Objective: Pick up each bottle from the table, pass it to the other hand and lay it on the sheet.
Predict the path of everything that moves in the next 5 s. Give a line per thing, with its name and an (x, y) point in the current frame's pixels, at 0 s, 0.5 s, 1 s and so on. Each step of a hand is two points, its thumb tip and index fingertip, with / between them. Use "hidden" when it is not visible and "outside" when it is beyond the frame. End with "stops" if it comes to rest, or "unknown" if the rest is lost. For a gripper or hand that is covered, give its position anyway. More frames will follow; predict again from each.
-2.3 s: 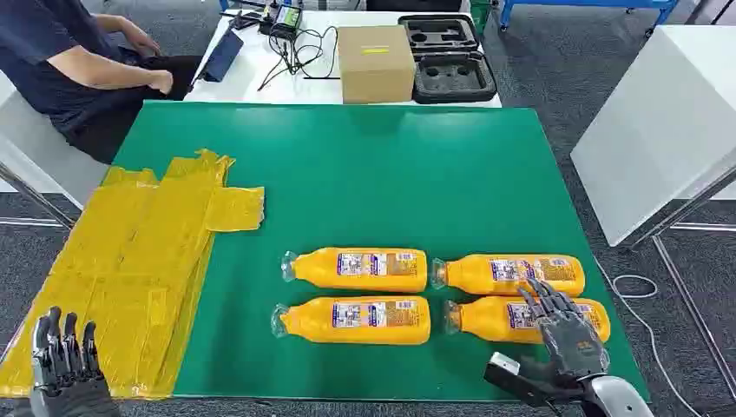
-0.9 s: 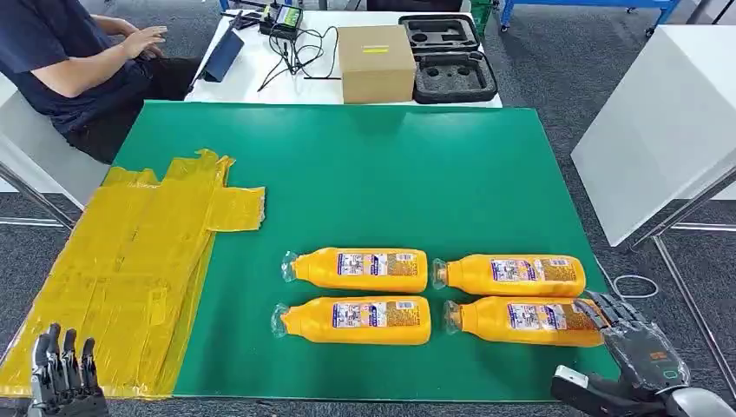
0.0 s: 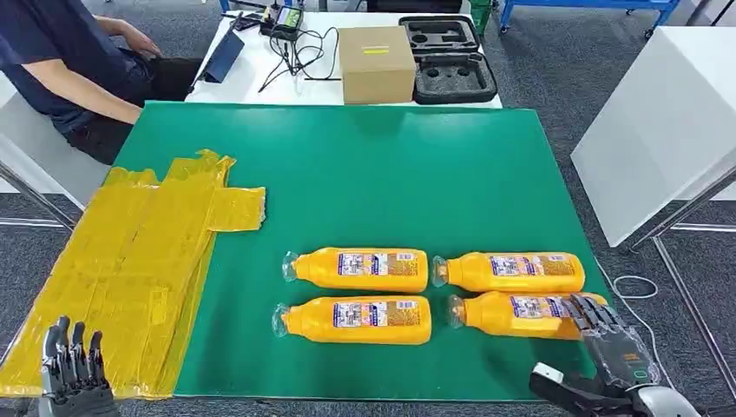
orange juice bottle: (535, 314) (538, 310) (538, 312) (532, 316) (527, 319) (535, 316) (566, 304) (444, 248) (374, 215) (374, 203) (343, 187)
left robot hand: (46, 402)/(52, 328) (40, 408)/(47, 336) (38, 414)/(45, 343) (39, 412)/(46, 341) (40, 410)/(47, 339) (33, 410)/(38, 338) (14, 412)/(16, 340) (119, 349)/(68, 282) (227, 304)/(153, 228) (287, 274)/(231, 188) (298, 263)/(252, 196)
right robot hand: (568, 380)/(562, 299) (570, 366)/(566, 291) (561, 350)/(558, 286) (554, 352)/(552, 291) (547, 354)/(545, 295) (561, 351)/(557, 289) (606, 343)/(597, 266) (477, 288)/(478, 216) (403, 257)/(412, 188) (404, 247)/(415, 176) (383, 233)/(392, 159)
human hand on the left: (161, 115)/(159, 129) (162, 114)/(160, 128) (170, 79)/(166, 94) (172, 80)/(168, 95) (174, 80)/(170, 95) (175, 83)/(171, 97) (176, 89)/(171, 101) (172, 100)/(169, 113) (170, 108)/(168, 121) stops

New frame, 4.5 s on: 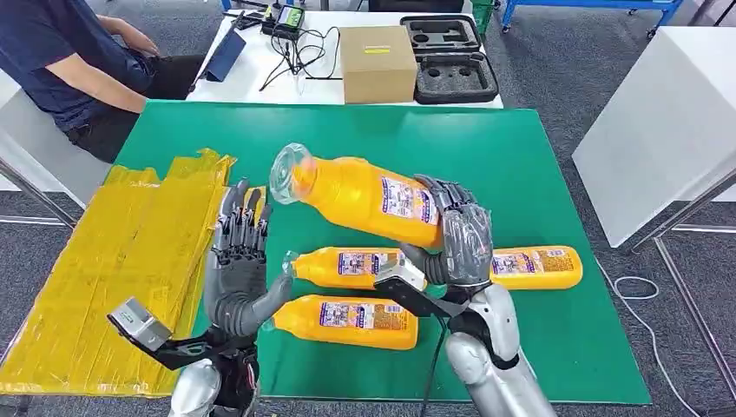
orange juice bottle: (374, 203) (343, 187) (260, 226) (178, 266) (125, 294) (122, 297) (109, 285) (113, 290) (162, 303) (208, 289) (225, 272)
left robot hand: (287, 274)/(231, 188) (298, 263)/(252, 196) (243, 276)/(196, 214) (188, 289)/(140, 233) (152, 300)/(103, 249) (148, 300)/(94, 256) (141, 292)/(90, 250) (153, 303)/(127, 252) (198, 320)/(192, 265) (236, 315)/(234, 253) (256, 302)/(245, 240)
right robot hand: (404, 247)/(415, 176) (383, 233)/(392, 159) (317, 266)/(314, 193) (250, 299)/(236, 227) (209, 321)/(187, 250) (239, 334)/(237, 255) (276, 355)/(287, 268) (294, 361)/(298, 277) (296, 358)/(295, 276) stops
human hand on the left: (169, 108)/(167, 121) (169, 108)/(167, 121) (168, 108)/(165, 121) (166, 108)/(164, 121) (166, 108)/(163, 121) (167, 108)/(165, 121) (173, 95)/(172, 108) outside outside outside (184, 0)/(193, 0)
human hand on the right: (146, 52)/(160, 54) (146, 52)/(160, 54) (144, 51)/(158, 53) (143, 50)/(156, 52) (144, 51)/(158, 52) (145, 53)/(159, 53) (161, 54)/(179, 49) (185, 61)/(201, 50) (193, 67)/(207, 54) (198, 72)/(211, 59) (202, 79)/(215, 67)

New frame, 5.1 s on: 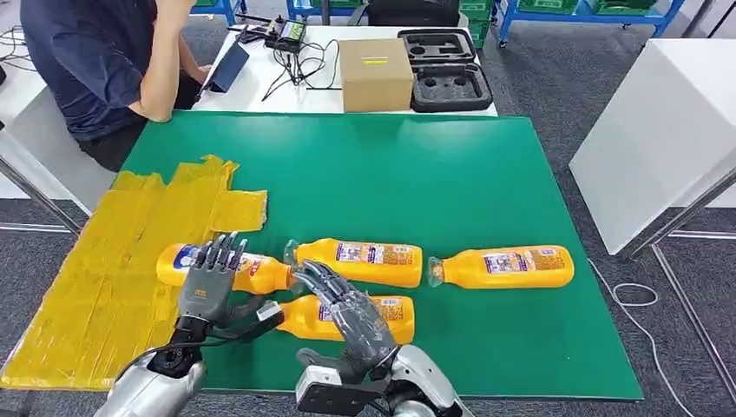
orange juice bottle: (227, 271) (219, 279) (219, 278) (161, 234) (123, 98) (155, 68) (202, 69) (212, 69) stops
orange juice bottle: (339, 318) (336, 331) (337, 326) (336, 330) (336, 329) (336, 328) (336, 328) (328, 322) (318, 315) (308, 308) (290, 277)
left robot hand: (260, 299)/(245, 240) (187, 270)/(146, 222) (98, 298)/(42, 229) (33, 293)/(10, 240) (9, 296)/(4, 237) (3, 302)/(2, 239) (1, 308)/(0, 243) (3, 310)/(4, 243) (6, 312)/(8, 241) (9, 313)/(13, 240) (70, 311)/(49, 236)
right robot hand: (299, 355)/(293, 272) (301, 357)/(304, 279) (303, 356)/(324, 280) (313, 354)/(323, 276) (329, 367)/(327, 291) (341, 370)/(337, 295) (352, 369)/(349, 295) (347, 362)/(348, 292) (339, 353)/(342, 288) (330, 344)/(337, 285) (314, 316)/(323, 252)
human hand on the left: (184, 0)/(193, 0) (178, 48)/(185, 62) (190, 214)/(178, 236) (131, 193)/(108, 223) (123, 127)/(140, 139) (149, 104)/(168, 114) (180, 91)/(188, 104) (178, 82)/(185, 97) (169, 75)/(177, 90) (159, 67)/(168, 83) (161, 63)/(171, 78)
human hand on the right: (202, 81)/(215, 69) (190, 69)/(202, 58) stops

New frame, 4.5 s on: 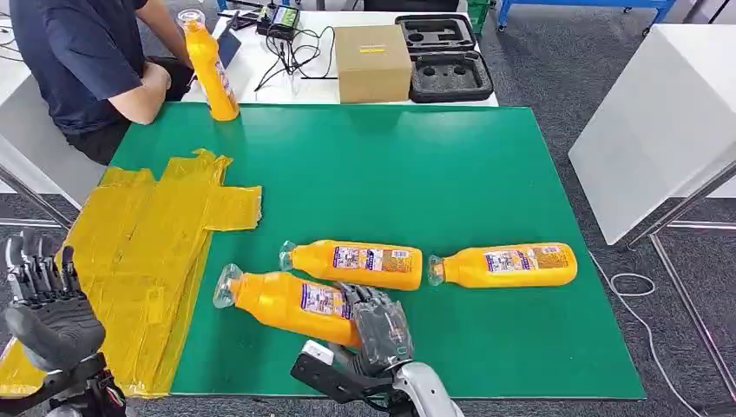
orange juice bottle: (308, 308) (290, 277) (271, 247) (245, 230) (208, 242) (175, 268) (143, 293) (110, 313) (93, 319) (79, 322) (66, 324)
left robot hand: (9, 313)/(13, 240) (70, 311)/(49, 236) (131, 308)/(86, 233) (167, 303)/(117, 230) (161, 296)/(128, 224) (154, 291)/(124, 222) (132, 299)/(101, 239) (101, 316)/(69, 267) (76, 323)/(46, 280) (52, 329)/(25, 288) (29, 334)/(4, 297)
right robot hand: (330, 344)/(337, 285) (314, 316)/(323, 252) (297, 287)/(310, 220) (277, 271)/(287, 202) (254, 281)/(250, 209) (234, 299)/(217, 226) (216, 319)/(189, 246) (199, 335)/(162, 264) (211, 333)/(189, 254) (231, 327)/(230, 237) (250, 320)/(271, 220)
human hand on the left: (159, 67)/(168, 83) (161, 63)/(171, 78) (163, 60)/(175, 73) (155, 51)/(159, 55) (146, 46)/(149, 41) (144, 48)/(150, 42) (144, 49)/(149, 43) (146, 49)/(151, 45) (147, 47)/(149, 42) (149, 43)/(146, 38) (150, 40)/(142, 34)

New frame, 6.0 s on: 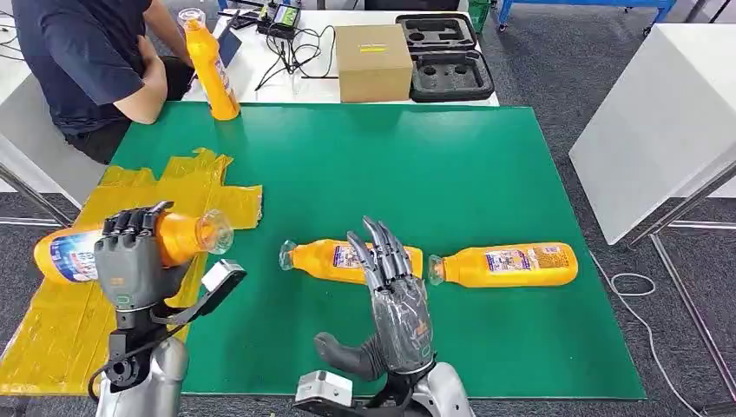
orange juice bottle: (129, 245) (208, 263) (219, 282) (202, 276) (199, 265) (200, 249) (195, 235) (188, 211) (193, 166) (198, 121) (201, 94)
left robot hand: (187, 263)/(168, 204) (251, 285)/(245, 228) (252, 310)/(259, 258) (237, 305)/(242, 251) (231, 300)/(234, 242) (237, 290)/(222, 234) (221, 267)/(190, 219) (166, 252)/(135, 208) (102, 276)/(84, 219) (38, 301)/(34, 230) (2, 314)/(8, 236)
right robot hand: (317, 340)/(350, 234) (325, 358)/(355, 251) (329, 359)/(357, 248) (329, 360)/(357, 249) (330, 357)/(357, 248) (331, 359)/(355, 250) (337, 352)/(364, 247) (390, 339)/(419, 244) (503, 336)/(517, 248) (615, 332)/(615, 252) (658, 328)/(650, 254)
human hand on the left: (147, 40)/(139, 36) (131, 36)/(123, 30) (115, 34)/(111, 30) (100, 52)/(126, 63) (98, 100)/(126, 114) (147, 167)/(145, 185) (168, 203)/(148, 230) (156, 177)/(140, 210) (158, 131)/(152, 154) (161, 85)/(163, 98) (163, 60)/(170, 69)

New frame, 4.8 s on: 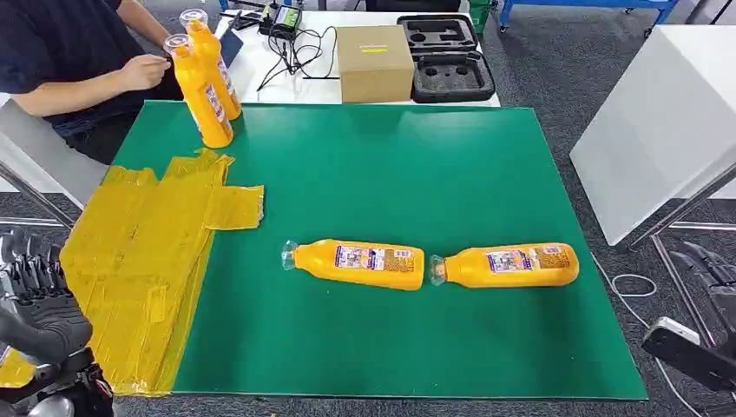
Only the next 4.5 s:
orange juice bottle: (507, 266) (507, 266) (507, 266) (507, 265) (507, 264) (506, 262) (506, 261) (506, 260) (506, 251) (506, 248)
left robot hand: (0, 316)/(3, 236) (4, 311)/(14, 235) (8, 307)/(25, 234) (7, 310)/(23, 234) (4, 318)/(13, 235) (1, 325)/(4, 236) (0, 332)/(0, 237) (0, 338)/(0, 240) (0, 351)/(0, 254) (0, 362)/(0, 264)
right robot hand: (683, 331)/(674, 255) (620, 325)/(615, 253) (557, 319)/(556, 251) (531, 311)/(531, 244) (530, 301)/(529, 235) (529, 291)/(527, 225) (530, 287)/(528, 225) (532, 288)/(531, 232) (533, 271)/(536, 231) (532, 267)/(534, 230)
human hand on the left: (162, 58)/(170, 65) (165, 65)/(170, 77) (167, 72)/(169, 89) (167, 69)/(166, 82) (164, 58)/(160, 64) (162, 48)/(154, 46) (149, 41)/(140, 37) (130, 37)/(120, 33) (113, 9)/(101, 6) (85, 21)/(89, 39)

